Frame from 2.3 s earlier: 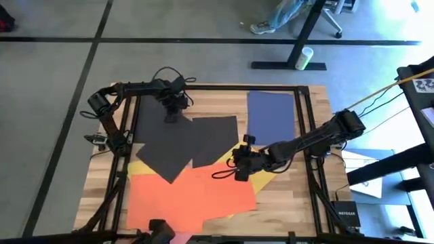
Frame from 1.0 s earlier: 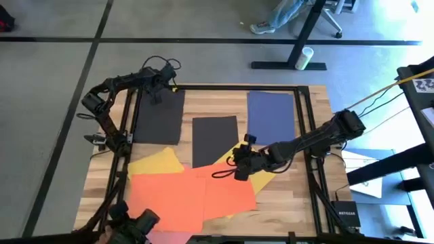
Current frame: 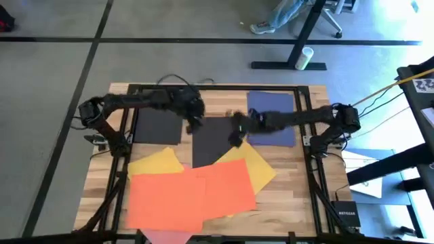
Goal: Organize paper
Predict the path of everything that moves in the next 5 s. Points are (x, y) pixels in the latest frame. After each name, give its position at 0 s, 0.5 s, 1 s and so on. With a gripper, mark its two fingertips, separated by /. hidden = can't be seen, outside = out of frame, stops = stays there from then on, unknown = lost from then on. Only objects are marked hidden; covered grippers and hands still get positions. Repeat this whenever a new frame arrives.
black paper sheet: (216, 146) (216, 146) (215, 145) (215, 146) (213, 148) (211, 146) (205, 138) (182, 127) (164, 121) (160, 118) (160, 118)
left gripper: (198, 126)/(204, 121) (199, 129)/(206, 125) (188, 125)/(194, 121) (188, 120)/(192, 114) (198, 121)/(199, 114) (197, 125)/(200, 120) (187, 117)/(189, 115) (170, 104)/(172, 102) (169, 95)/(171, 93) (171, 91)/(174, 89) (168, 90)/(172, 87)
right gripper: (227, 121)/(229, 113) (232, 104)/(232, 96) (230, 111)/(231, 105) (229, 115)/(231, 110) (227, 114)/(229, 104) (224, 118)/(228, 105) (224, 114)/(229, 102) (223, 109)/(230, 99) (224, 110)/(230, 100) (224, 113)/(230, 102) (226, 115)/(230, 104)

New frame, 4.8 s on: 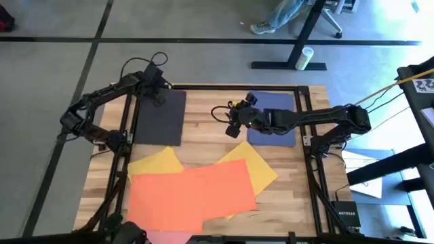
left gripper: (170, 89)/(173, 87) (167, 91)/(170, 87) (171, 101)/(176, 96) (182, 119)/(186, 114) (180, 113)/(184, 109) (177, 113)/(182, 109) (183, 120)/(187, 115) (183, 134)/(187, 129) (174, 150)/(179, 146) (165, 167)/(171, 163) (160, 168)/(166, 164)
right gripper: (225, 114)/(230, 103) (227, 118)/(231, 104) (238, 134)/(241, 125) (236, 139)/(238, 129) (236, 141)/(238, 131) (233, 152)/(235, 144) (229, 153)/(231, 147) (221, 154)/(223, 147) (212, 158)/(212, 149) (203, 162)/(202, 152) (201, 167)/(199, 159)

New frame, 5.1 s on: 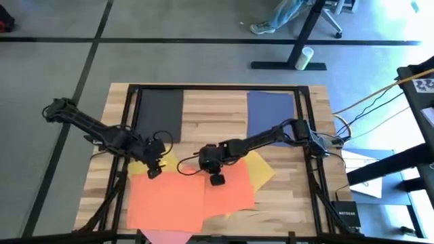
orange paper sheet: (218, 188) (218, 174) (214, 122) (214, 120) (214, 120) (215, 126) (217, 130) (218, 134) (218, 136) (218, 131) (217, 123)
left gripper: (159, 167)/(165, 163) (159, 167)/(165, 163) (167, 161)/(176, 155) (186, 140)/(192, 135) (201, 123)/(205, 119) (200, 122)/(204, 119) (201, 123)/(205, 120) (197, 129)/(202, 127) (195, 141)/(200, 138) (195, 147)/(199, 143) (195, 146)/(199, 143)
right gripper: (201, 167)/(199, 161) (201, 144)/(201, 140) (223, 105)/(226, 101) (230, 107)/(233, 103) (234, 109)/(238, 105) (234, 108)/(237, 104) (234, 110)/(237, 105) (226, 119)/(228, 114) (224, 123)/(225, 118) (225, 115)/(226, 111) (225, 102)/(226, 98)

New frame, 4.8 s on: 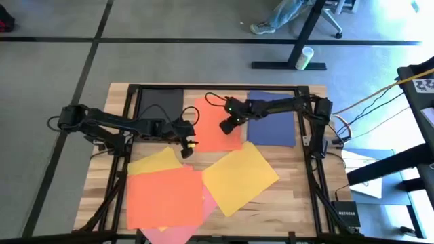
orange paper sheet: (165, 199) (165, 199) (165, 199) (165, 199) (165, 199) (165, 199) (165, 199) (165, 200) (168, 195) (197, 161) (209, 139)
left gripper: (195, 146)/(199, 142) (195, 146)/(199, 143) (191, 152)/(193, 148) (182, 170)/(184, 164) (180, 175)/(182, 167) (180, 175)/(182, 167) (180, 175)/(182, 167) (181, 174)/(182, 167) (182, 171)/(184, 167) (186, 171)/(188, 167) (188, 165)/(190, 160)
right gripper: (226, 104)/(227, 99) (224, 100)/(225, 96) (218, 107)/(220, 99) (204, 150)/(204, 140) (197, 160)/(197, 149) (195, 159)/(194, 148) (196, 164)/(194, 152) (196, 165)/(194, 155) (197, 161)/(197, 157) (211, 129)/(212, 124) (210, 117)/(210, 112)

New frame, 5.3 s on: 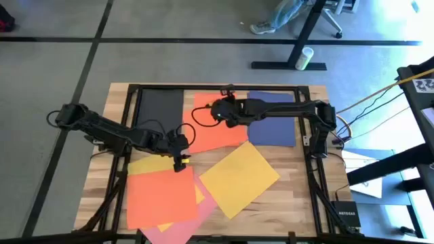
orange paper sheet: (215, 120) (215, 120) (215, 120) (215, 120) (215, 119) (215, 119) (210, 118) stops
orange paper sheet: (215, 127) (215, 125) (216, 126) (220, 125) (228, 125) (233, 132) (225, 133) (216, 133) (215, 137) (214, 141) (216, 142)
left gripper: (189, 161)/(191, 156) (188, 161)/(189, 155) (189, 152)/(189, 146) (191, 143)/(190, 138) (192, 144)/(191, 138) (192, 146)/(192, 141) (192, 148)/(192, 143) (191, 146)/(191, 140) (190, 138)/(188, 133) (189, 130)/(186, 126) (190, 129)/(188, 126)
right gripper: (210, 110)/(208, 106) (211, 112)/(210, 108) (212, 113)/(211, 109) (218, 114)/(219, 110) (231, 110)/(234, 106) (232, 121)/(235, 116) (235, 120)/(237, 115) (240, 117)/(243, 112) (240, 128)/(243, 122) (240, 138)/(243, 133) (239, 139)/(243, 133)

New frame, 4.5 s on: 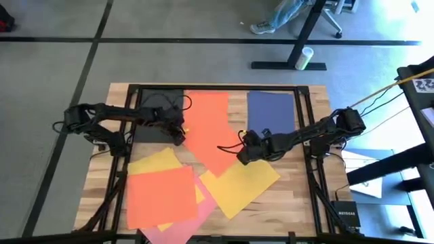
orange paper sheet: (214, 142) (216, 142) (209, 130) (201, 120) (201, 121) (202, 121) (203, 120) (204, 119) (205, 118) stops
left gripper: (189, 130)/(186, 126) (191, 129)/(188, 126) (193, 102)/(193, 99) (193, 90)/(195, 87) (196, 95)/(199, 90) (194, 120)/(197, 115) (201, 125)/(204, 122) (199, 127)/(202, 125) (194, 129)/(198, 127) (195, 130)/(198, 128) (199, 130)/(202, 128)
right gripper: (240, 139)/(243, 134) (239, 139)/(243, 133) (232, 148)/(235, 140) (229, 141)/(234, 132) (227, 139)/(232, 129) (228, 137)/(232, 128) (227, 129)/(231, 121) (228, 128)/(232, 121) (230, 130)/(234, 122) (232, 129)/(236, 121) (234, 127)/(238, 119)

